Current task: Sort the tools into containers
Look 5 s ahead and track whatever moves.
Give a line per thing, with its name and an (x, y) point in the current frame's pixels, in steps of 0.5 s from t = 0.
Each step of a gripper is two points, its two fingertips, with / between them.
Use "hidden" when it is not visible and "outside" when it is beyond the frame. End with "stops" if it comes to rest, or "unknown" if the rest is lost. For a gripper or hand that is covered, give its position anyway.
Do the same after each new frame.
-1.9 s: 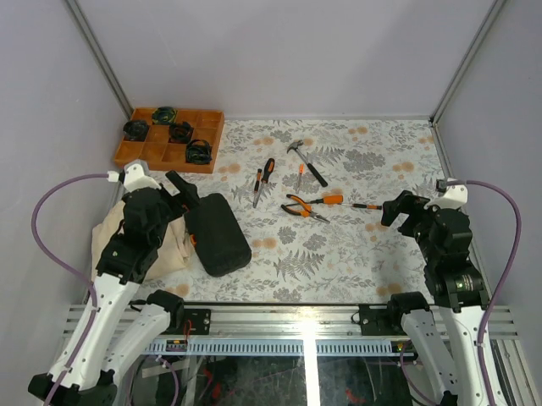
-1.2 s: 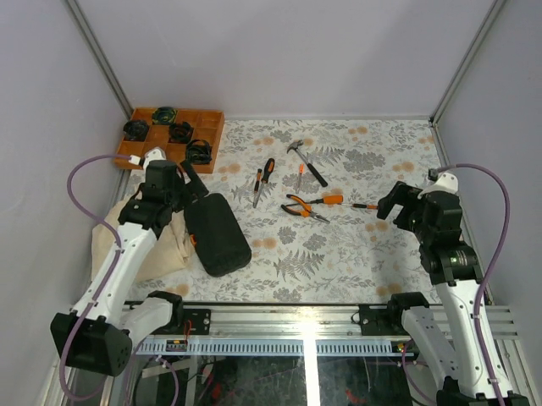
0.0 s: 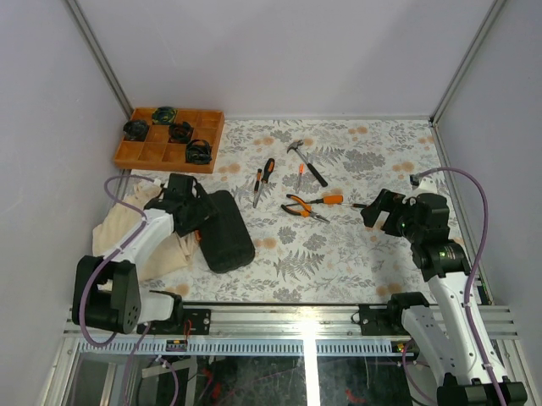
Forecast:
black tool case: (223, 231) (251, 233) (276, 242) (277, 242) (277, 242) (277, 242) (278, 243) (284, 242) stops
robot's left gripper: (196, 227)/(217, 213) (225, 225)/(247, 217) (248, 234)/(272, 229) (231, 221)/(258, 213) (234, 239)/(255, 233) (240, 239)/(254, 235) (250, 244)/(265, 240) (259, 245)/(274, 242) (250, 240)/(263, 236) (248, 244)/(260, 240) (254, 240)/(257, 239)
robot's right gripper: (363, 211)/(388, 217) (361, 213)/(386, 218) (357, 213)/(380, 219) (355, 212)/(379, 219) (317, 229)/(336, 231) (296, 237)/(312, 237) (292, 237)/(310, 237) (299, 236)/(317, 236) (297, 237)/(314, 235) (296, 237)/(311, 235) (296, 236)/(309, 234)

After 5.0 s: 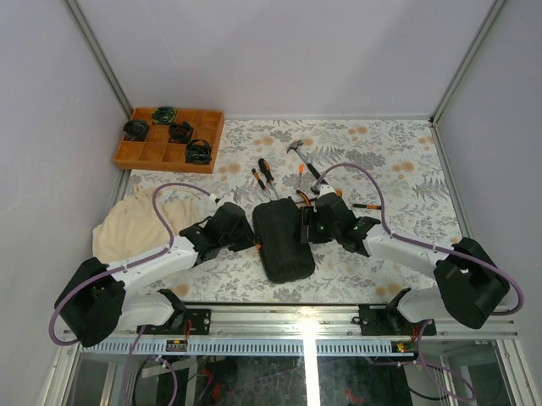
robot's left gripper: (254, 240)/(257, 239) (241, 248)/(242, 247) (236, 248)/(249, 244) (243, 254)/(255, 247) (244, 254)/(252, 248) (249, 252)/(255, 246) (252, 250)/(257, 245) (256, 250)/(260, 247) (257, 249)/(260, 246) (262, 244)/(262, 243) (260, 244)/(260, 243)

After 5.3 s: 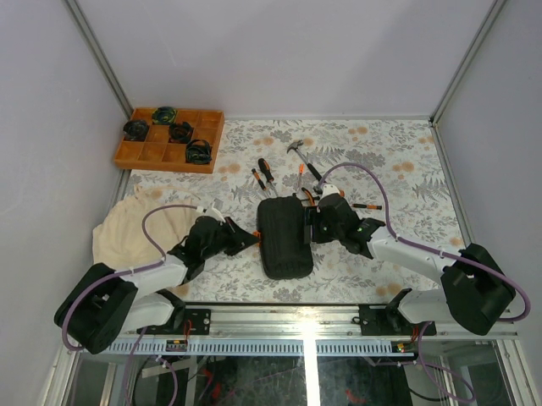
black tool case: (285, 238) (281, 237) (269, 235) (253, 232) (262, 237) (276, 243) (280, 245) (280, 245) (280, 245) (281, 245) (287, 247)
robot's left gripper: (257, 237)/(258, 236) (254, 235)/(254, 235) (245, 225)/(246, 225) (237, 217)/(238, 217) (258, 222)/(259, 222) (272, 231)/(281, 234) (280, 236)/(295, 241) (259, 224)/(280, 228) (252, 243)/(272, 248) (258, 247)/(276, 252) (278, 250)/(294, 256)
robot's right gripper: (299, 234)/(314, 232) (304, 234)/(320, 232) (312, 232)/(329, 229) (314, 235)/(332, 233) (316, 238)/(334, 236) (306, 239)/(323, 239) (305, 238)/(320, 240) (308, 237)/(324, 239) (310, 239)/(326, 241) (312, 241)/(326, 242) (304, 240)/(316, 242)

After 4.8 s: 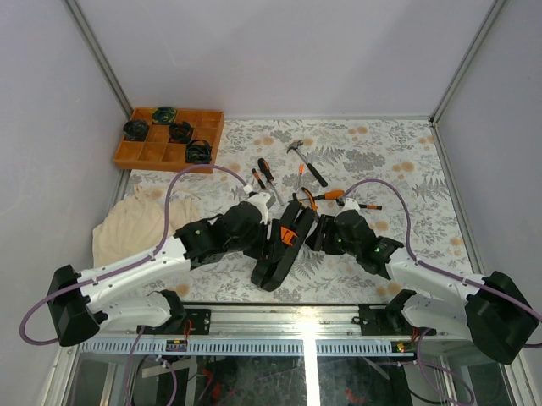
black tool case: (283, 245) (293, 248) (300, 248) (304, 248) (305, 252) (307, 255) (307, 257) (302, 257) (299, 255) stops
robot's left gripper: (268, 247)/(285, 252) (283, 253)/(299, 260) (289, 250)/(306, 257) (292, 238)/(309, 244) (275, 234)/(292, 237) (266, 234)/(284, 236) (257, 250)/(274, 251) (259, 259)/(275, 260) stops
robot's right gripper: (306, 240)/(319, 242) (306, 240)/(318, 243) (320, 242)/(335, 244) (330, 235)/(352, 239) (328, 238)/(350, 241) (322, 244)/(340, 245) (312, 249)/(329, 251) (308, 248)/(324, 250) (309, 244)/(321, 248) (309, 240)/(320, 244) (310, 238)/(319, 243)

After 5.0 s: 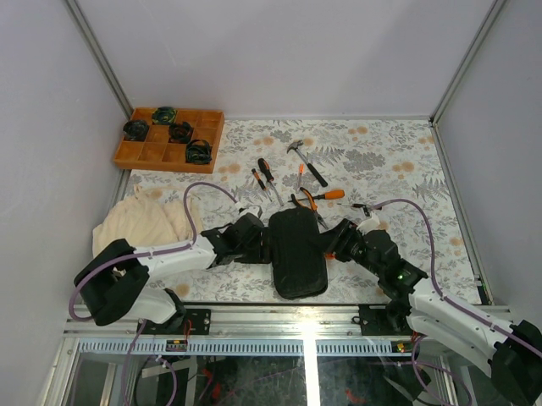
black tool case: (298, 253) (302, 251) (309, 250) (314, 247) (304, 245) (290, 250) (286, 252) (286, 252) (290, 253) stops
robot's left gripper: (257, 258)/(273, 258) (261, 257)/(277, 256) (266, 258)/(282, 257) (258, 251)/(275, 250) (227, 239)/(248, 233) (210, 243)/(232, 235) (215, 245)/(238, 239) (225, 251)/(248, 247) (229, 256)/(251, 252) (235, 248)/(257, 245) (231, 231)/(254, 228)
robot's right gripper: (309, 238)/(319, 243) (305, 234)/(311, 237) (293, 237)/(298, 239) (296, 234)/(300, 234) (280, 231)/(284, 231) (250, 234)/(262, 232) (293, 222)/(309, 217) (326, 234)/(339, 230) (332, 243)/(338, 243) (335, 251)/(344, 253) (326, 223)/(346, 221)

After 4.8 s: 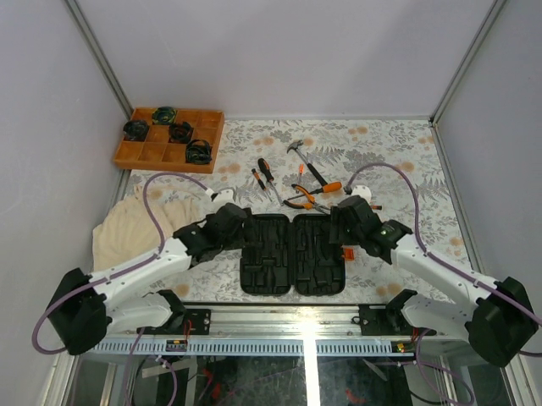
orange and black pliers: (307, 200) (307, 200) (307, 200) (307, 200) (310, 192) (312, 183) (309, 184) (305, 185) (302, 187) (301, 188) (295, 200)
robot's left gripper: (233, 238)/(256, 234) (219, 224)/(241, 217) (219, 222)/(241, 219) (219, 223)/(242, 220) (220, 224)/(243, 221) (223, 220)/(245, 218) (248, 209)/(269, 210) (283, 210)/(303, 214) (290, 212)/(303, 215) (298, 213)/(299, 213) (288, 225)/(289, 225)
robot's right gripper: (331, 234)/(349, 234) (320, 210)/(337, 206) (303, 193)/(314, 189) (299, 192)/(307, 188) (304, 191)/(305, 190) (319, 162)/(322, 161) (321, 172)/(323, 173) (311, 182)/(312, 183) (308, 181)/(309, 183) (310, 183)/(311, 184) (320, 182)/(331, 186)

